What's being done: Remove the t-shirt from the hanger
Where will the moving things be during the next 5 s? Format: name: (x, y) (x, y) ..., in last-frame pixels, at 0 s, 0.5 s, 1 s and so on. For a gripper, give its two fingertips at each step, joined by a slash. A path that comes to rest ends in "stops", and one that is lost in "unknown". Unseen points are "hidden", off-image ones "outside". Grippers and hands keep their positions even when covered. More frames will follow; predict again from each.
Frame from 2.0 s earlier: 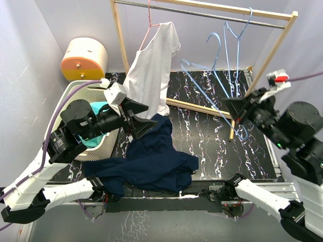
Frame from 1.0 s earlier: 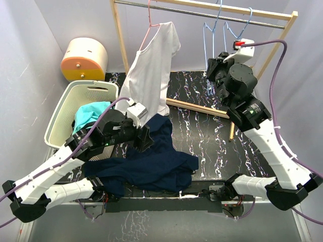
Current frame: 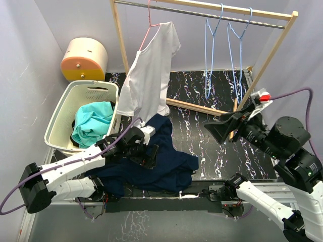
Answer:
navy t-shirt: (147, 162) (147, 162) (147, 159) (140, 143) (117, 108) (129, 101) (117, 96) (106, 89) (92, 82) (77, 110) (86, 118)
pink hanger: (150, 36) (150, 36) (150, 36) (150, 36) (147, 35) (149, 34) (148, 34) (145, 33) (143, 33) (146, 34) (146, 35)
robot's left gripper: (141, 156)/(156, 164) (144, 158)/(160, 166) (150, 164)/(151, 165) (134, 120)/(136, 121) (99, 72)/(101, 72) (121, 64)/(124, 65) (96, 65)/(98, 65) (72, 56)/(74, 55) (50, 51)/(52, 50) (56, 67)/(58, 66) (84, 98)/(85, 97)
robot's right gripper: (205, 123)/(220, 115) (205, 129)/(220, 122) (205, 129)/(220, 123) (204, 129)/(220, 123) (200, 126)/(216, 121) (193, 128)/(209, 123) (191, 130)/(207, 125) (186, 130)/(201, 124) (176, 124)/(190, 118) (171, 123)/(184, 116) (176, 129)/(188, 120)

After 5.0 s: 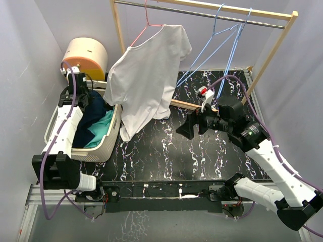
white t-shirt: (146, 79) (146, 79) (146, 79) (146, 79) (147, 79) (155, 87) (155, 90) (158, 89) stops
pink hanger: (146, 35) (146, 35) (146, 35) (146, 35) (148, 35) (155, 39) stops
robot's left gripper: (84, 99)/(85, 98) (90, 119)/(101, 113) (90, 114)/(106, 107) (82, 89)/(97, 81) (109, 76)/(118, 73) (144, 84)/(153, 86) (136, 90)/(147, 93) (125, 103)/(136, 106) (124, 109)/(135, 112) (124, 112)/(134, 115) (123, 113)/(134, 116)
robot's right gripper: (176, 129)/(188, 120) (174, 134)/(183, 123) (163, 112)/(169, 100) (143, 77)/(156, 71) (150, 72)/(165, 68) (155, 54)/(174, 52) (148, 45)/(160, 43) (156, 38)/(168, 37) (156, 32)/(166, 30) (158, 35)/(161, 34) (157, 36)/(158, 36)

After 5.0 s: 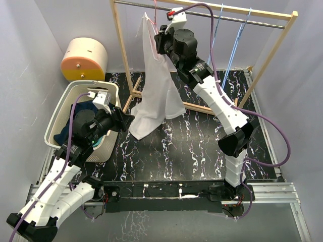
white t-shirt: (157, 88) (161, 83) (170, 101) (196, 150) (182, 155) (183, 153) (177, 157) (154, 156) (142, 161) (140, 161) (144, 158)
pink hanger: (156, 38) (163, 35) (166, 61) (179, 125) (171, 130) (169, 126) (168, 132) (148, 135) (142, 140) (138, 139) (132, 138)
robot's left gripper: (123, 113)/(134, 116) (124, 114)/(134, 117) (124, 110)/(137, 116) (141, 98)/(146, 114) (152, 98)/(149, 114) (174, 109)/(172, 122) (180, 115)/(180, 116) (159, 118)/(160, 120) (154, 123)/(154, 125) (150, 122)/(150, 124) (145, 122)/(145, 123)
robot's right gripper: (157, 36)/(158, 36) (163, 28)/(164, 28) (168, 58)/(169, 58) (184, 124)/(185, 123) (178, 128)/(178, 128) (175, 124)/(175, 123) (175, 129)/(175, 128) (192, 144)/(197, 134) (194, 155)/(199, 144) (194, 157)/(195, 153) (207, 138)/(208, 137)

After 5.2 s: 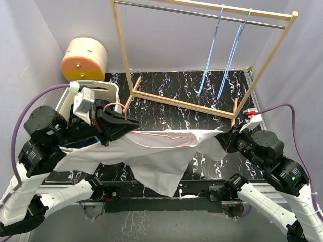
white t-shirt: (146, 156) (140, 159) (137, 160) (141, 158) (143, 158) (149, 161) stops
pink hanger: (129, 137) (134, 138) (148, 137) (162, 137) (169, 134) (184, 122) (178, 91) (180, 57) (185, 44) (183, 45) (181, 46)
robot's left gripper: (139, 122)/(140, 124) (137, 121)/(138, 123) (160, 120)/(161, 122) (172, 120)/(172, 122) (173, 112)/(174, 121) (142, 107)/(151, 117) (137, 119)/(146, 128) (140, 127)/(149, 135) (141, 131)/(150, 137) (139, 135)/(149, 140) (141, 150)/(152, 154)
robot's right gripper: (216, 134)/(217, 134) (201, 144)/(205, 142) (206, 148)/(210, 140) (185, 141)/(188, 132) (190, 141)/(191, 140) (204, 136)/(204, 135) (190, 107)/(191, 107) (184, 66)/(185, 66) (193, 49)/(194, 49) (182, 64)/(191, 64) (192, 124)/(203, 111)

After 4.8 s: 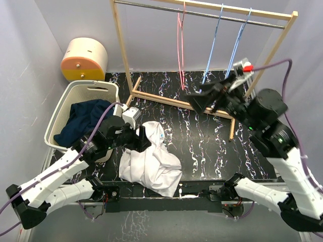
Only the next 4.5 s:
white t-shirt: (150, 161) (150, 161) (151, 161) (147, 155) (121, 103) (85, 96) (91, 120) stops
robot's left gripper: (140, 139)/(151, 143) (141, 157)/(158, 162) (138, 158)/(156, 161) (139, 150)/(141, 151) (117, 88)/(120, 88) (83, 93)/(86, 92) (92, 126)/(106, 119) (84, 110)/(102, 103) (110, 110)/(124, 112) (100, 119)/(117, 118)
robot's right gripper: (185, 94)/(199, 85) (198, 138)/(208, 124) (198, 139)/(210, 127) (197, 140)/(210, 129) (192, 140)/(204, 130) (190, 140)/(203, 131) (188, 142)/(200, 133) (186, 140)/(199, 132) (196, 131)/(213, 131) (205, 125)/(223, 129)

